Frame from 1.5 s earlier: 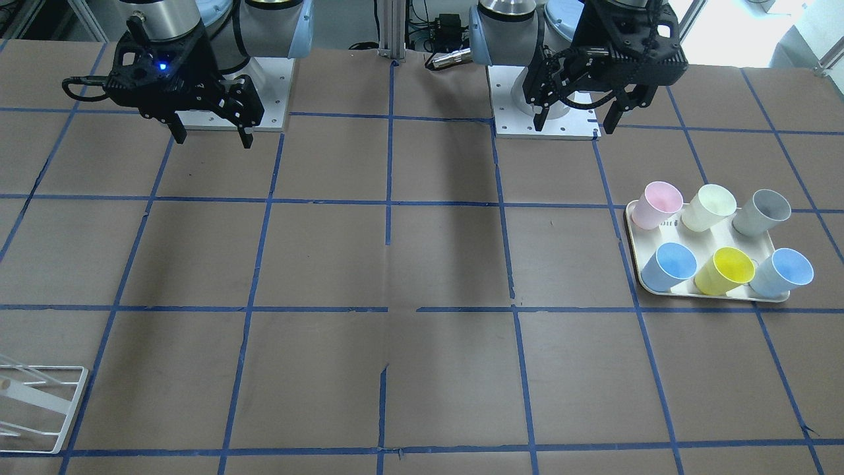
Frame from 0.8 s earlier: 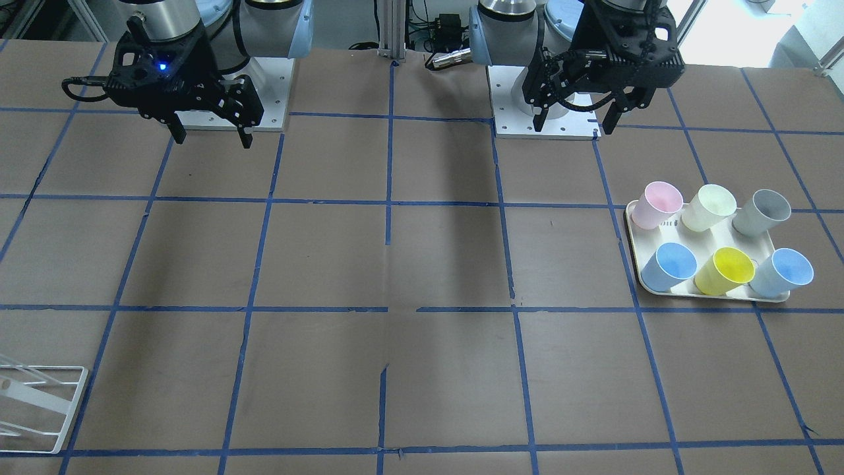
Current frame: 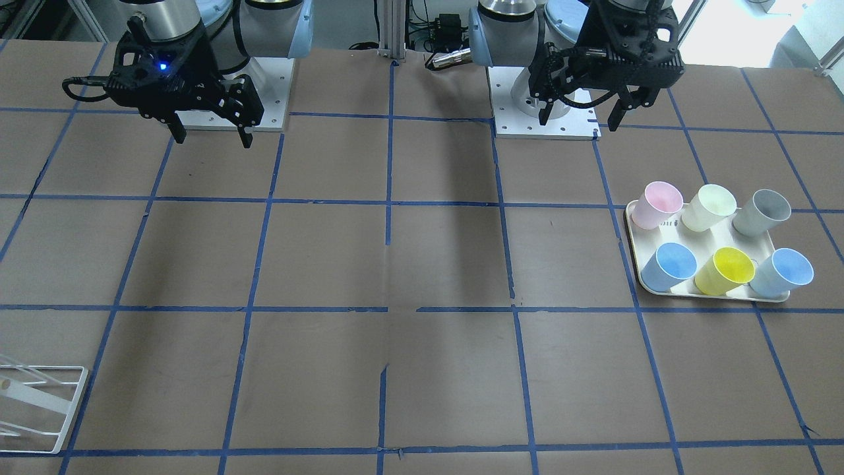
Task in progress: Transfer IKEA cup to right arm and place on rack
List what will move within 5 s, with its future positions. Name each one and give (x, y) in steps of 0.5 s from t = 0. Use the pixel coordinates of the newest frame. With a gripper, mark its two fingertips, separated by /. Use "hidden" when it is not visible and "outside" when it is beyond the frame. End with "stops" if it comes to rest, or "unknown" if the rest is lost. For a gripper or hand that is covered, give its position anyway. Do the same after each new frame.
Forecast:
pink plastic cup: (657, 206) (657, 206) (657, 206) (657, 206) (657, 206) (657, 206) (657, 206) (657, 206) (657, 206) (657, 196) (657, 186)
robot's left gripper: (625, 131)/(563, 122) (680, 157)/(624, 139) (708, 191)/(661, 165) (715, 207)/(674, 180) (713, 216)/(673, 191) (700, 221)/(662, 196) (696, 222)/(659, 197) (693, 222)/(662, 203) (677, 217)/(669, 213) (673, 211)/(671, 210) (672, 187)/(671, 186)
robot's right gripper: (247, 142)/(187, 138) (246, 142)/(187, 138) (255, 141)/(197, 138) (299, 132)/(246, 139) (351, 106)/(306, 129) (381, 85)/(351, 122) (387, 72)/(372, 116) (387, 66)/(381, 112) (386, 73)/(383, 116) stops

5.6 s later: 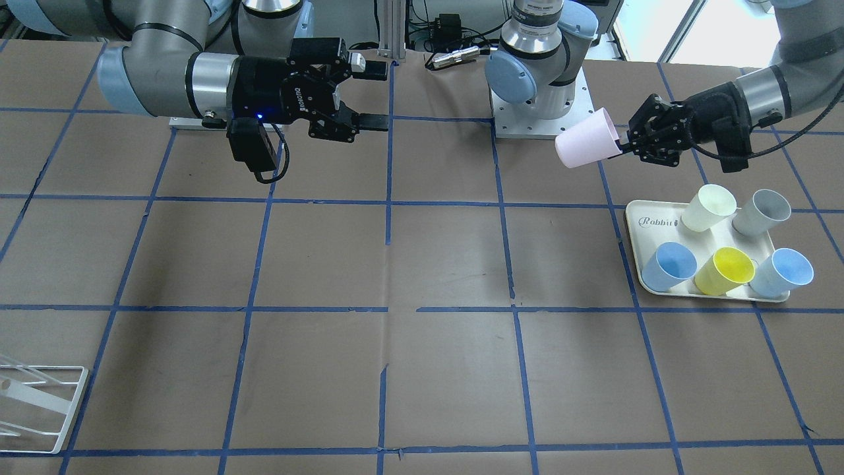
pink plastic cup: (588, 139) (533, 129) (479, 119) (424, 109) (418, 107) (416, 106) (414, 106) (413, 106) (402, 111) (339, 137) (276, 163)
robot's left gripper: (603, 153)/(603, 152) (518, 132)/(518, 131) (456, 132)/(456, 131) (428, 129)/(428, 127) (426, 127)/(426, 126) (425, 126)/(425, 125) (424, 127)/(424, 125) (424, 127)/(424, 125) (427, 138)/(427, 113) (443, 148)/(447, 102) (458, 163)/(454, 124)
robot's right gripper: (386, 74)/(388, 120) (386, 77)/(388, 121) (385, 84)/(388, 125) (385, 90)/(387, 129) (385, 95)/(387, 132) (386, 95)/(388, 131) (391, 97)/(392, 127) (394, 101)/(394, 125) (385, 107)/(386, 130) (338, 132)/(342, 153) (275, 164)/(267, 179)

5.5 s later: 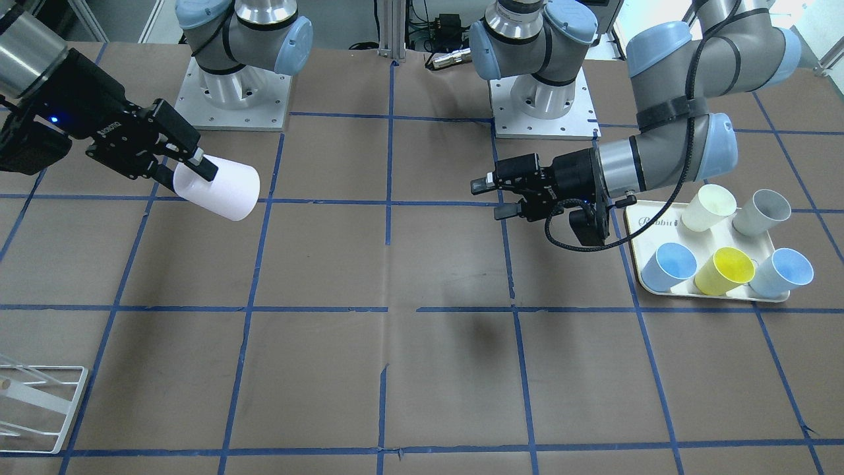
pink plastic cup: (218, 187) (138, 216) (59, 246) (19, 283) (8, 307) (4, 327) (3, 335) (3, 336) (3, 338) (7, 341) (12, 343)
robot's left gripper: (491, 212)/(470, 187) (523, 248)/(488, 236) (540, 238)/(486, 228) (589, 175)/(523, 171) (596, 160)/(533, 159) (600, 160)/(538, 159) (620, 165)/(557, 164) (611, 171)/(549, 168) (610, 171)/(548, 167) (607, 169)/(545, 166) (604, 165)/(542, 163)
robot's right gripper: (216, 174)/(189, 184) (143, 189)/(100, 202) (75, 222)/(27, 236) (26, 258)/outside (2, 285)/outside outside outside (0, 313)/outside (5, 317)/outside (12, 321)/outside (15, 322)/outside

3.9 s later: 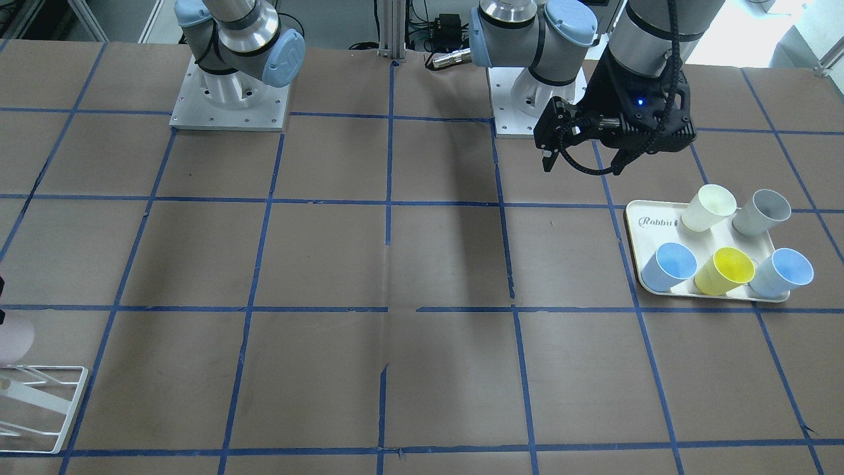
pink plastic cup: (3, 338) (7, 340) (11, 343) (15, 346) (18, 349) stops
robot's right gripper: (3, 316)/outside (11, 320)/outside (14, 322)/outside (20, 324)/outside (22, 323)/outside (20, 311)/outside (29, 243)/outside (97, 171)/(34, 172) (211, 140)/(151, 132) (264, 117)/(203, 107) (249, 108)/(189, 98)

